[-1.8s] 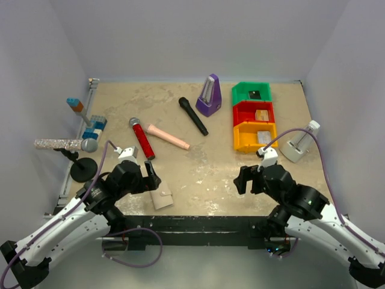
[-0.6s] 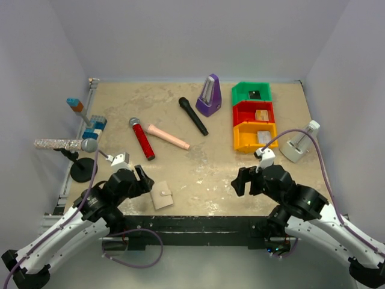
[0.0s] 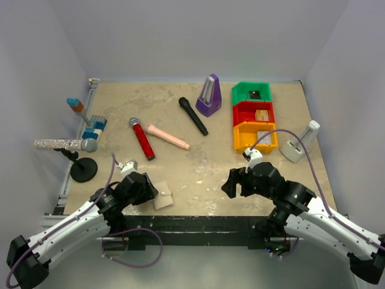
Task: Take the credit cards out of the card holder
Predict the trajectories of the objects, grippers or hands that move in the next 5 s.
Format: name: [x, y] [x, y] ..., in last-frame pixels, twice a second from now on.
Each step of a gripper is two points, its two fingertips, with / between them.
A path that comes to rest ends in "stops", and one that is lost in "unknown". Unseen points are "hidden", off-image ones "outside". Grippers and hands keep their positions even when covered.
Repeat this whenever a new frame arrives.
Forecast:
beige card holder: [161, 195] [166, 196] [170, 198] [173, 199] [173, 199] [173, 199] [173, 200] [175, 200] [179, 198] [183, 196] [183, 196]
robot's left gripper: [146, 196]/[157, 192] [155, 194]/[162, 192] [162, 193]/[168, 191] [161, 190]/[168, 187] [157, 196]/[162, 194] [159, 197]/[163, 196] [161, 197]/[164, 196] [163, 198]/[166, 197] [168, 198]/[170, 198] [172, 193]/[175, 193] [166, 194]/[170, 193]
robot's right gripper: [222, 187]/[238, 182] [217, 189]/[233, 184] [211, 190]/[226, 187] [196, 197]/[209, 194] [184, 197]/[192, 197] [176, 195]/[183, 196] [179, 196]/[187, 197] [180, 198]/[188, 199] [184, 190]/[191, 192] [190, 179]/[197, 181] [192, 195]/[202, 195]

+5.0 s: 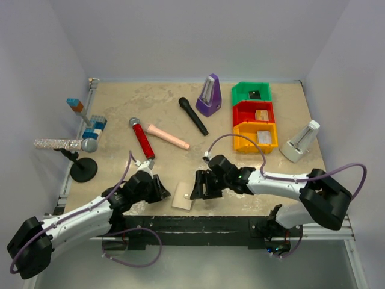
robot's left gripper: [165, 194]/[169, 193] [168, 196]/[171, 196] [172, 197]/[174, 197] stops
robot's right gripper: [191, 197]/[202, 197] [181, 198]/[192, 200] [185, 191]/[194, 194] [194, 189]/[205, 190] [195, 192]/[208, 189] [184, 194]/[197, 188] [191, 209]/[202, 206] [185, 205]/[194, 204] [186, 204]/[195, 204] [185, 202]/[193, 202] [188, 203]/[191, 204]

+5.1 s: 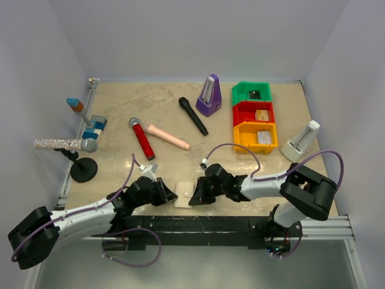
beige card holder: [183, 194] [186, 192] [192, 188] [195, 192] [195, 193] [195, 191] [194, 192] [193, 193] [193, 194] [191, 182] [188, 173]
robot's left gripper: [175, 197]/[177, 196] [169, 193]/[174, 192] [169, 182]/[179, 182] [179, 177]/[183, 183] [184, 180]/[187, 187] [185, 181]/[187, 188] [190, 185]/[188, 191] [188, 186]/[186, 190] [187, 187]/[187, 188] [188, 174]/[188, 174] [181, 168]/[181, 168]
robot's right gripper: [190, 204]/[190, 204] [189, 199]/[189, 199] [198, 197]/[198, 197] [202, 203]/[202, 203] [202, 203]/[202, 203] [202, 202]/[202, 202] [202, 202]/[202, 202] [203, 203]/[203, 203] [204, 204]/[204, 204] [211, 194]/[222, 179] [198, 180]/[218, 165]

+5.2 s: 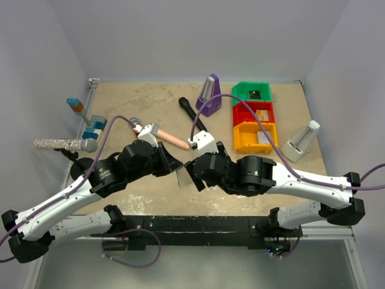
beige card holder: [187, 172] [188, 172] [189, 172] [189, 173] [189, 174] [190, 174] [190, 174] [190, 175] [190, 177] [191, 180] [192, 184]
robot's left gripper: [181, 164]/[181, 164] [181, 166]/[181, 165] [184, 166]/[184, 166] [183, 169]/[183, 169] [183, 170]/[183, 170] [183, 170]/[183, 170] [184, 170]/[184, 170] [183, 170]/[183, 170] [184, 170]/[185, 170] [181, 173]/[181, 173] [184, 177]/[184, 177]
robot's right gripper: [196, 174]/[214, 162] [190, 171]/[203, 162] [187, 172]/[198, 165] [187, 174]/[197, 167] [189, 174]/[196, 168] [190, 173]/[194, 170] [192, 172]/[192, 172] [193, 172]/[193, 172] [203, 169]/[203, 169] [212, 171]/[224, 165] [202, 192]/[209, 181]

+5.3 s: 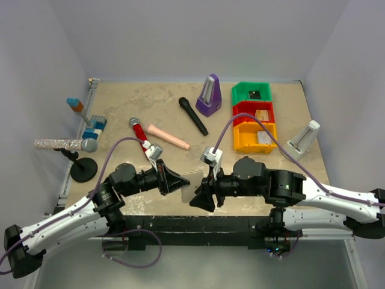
beige card holder: [193, 186] [191, 188] [192, 195] [190, 199] [189, 202] [190, 201] [191, 199] [202, 193] [201, 189] [197, 188] [196, 187]
robot's left gripper: [189, 180]/[189, 180] [187, 181]/[187, 181] [187, 188]/[187, 188] [185, 192]/[185, 192] [184, 194]/[184, 194] [185, 193]/[185, 193] [186, 191]/[185, 191] [181, 173]/[184, 184] [184, 175]/[188, 182] [185, 179]/[187, 186] [182, 182]/[184, 187]
robot's right gripper: [190, 202]/[195, 192] [200, 200]/[204, 192] [204, 197]/[207, 190] [203, 196]/[206, 186] [198, 197]/[201, 187] [192, 199]/[196, 189] [191, 196]/[191, 195] [202, 190]/[203, 190] [209, 187]/[209, 187] [206, 188]/[206, 188] [205, 186]/[206, 186]

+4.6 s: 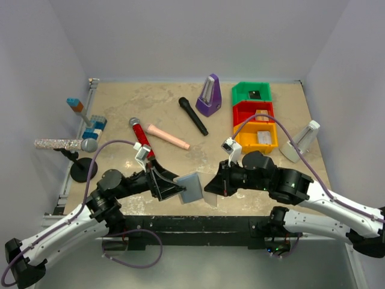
robot's left gripper: [184, 179]/[186, 187] [182, 182]/[183, 187] [180, 184]/[180, 187] [178, 184]/[179, 186] [177, 184]/[178, 187] [177, 185]/[177, 185] [178, 184]/[178, 184] [177, 183]/[177, 183] [177, 183]/[177, 183] [177, 183]/[177, 183] [167, 181]/[171, 183]
robot's right gripper: [206, 187]/[206, 187] [205, 186]/[205, 186] [203, 185]/[203, 185] [201, 184]/[201, 184] [201, 183]/[201, 183] [201, 183]/[201, 183] [201, 184]/[203, 184] [196, 185]/[203, 182] [194, 182]/[203, 179] [202, 185]/[202, 185] [204, 192]/[204, 192]

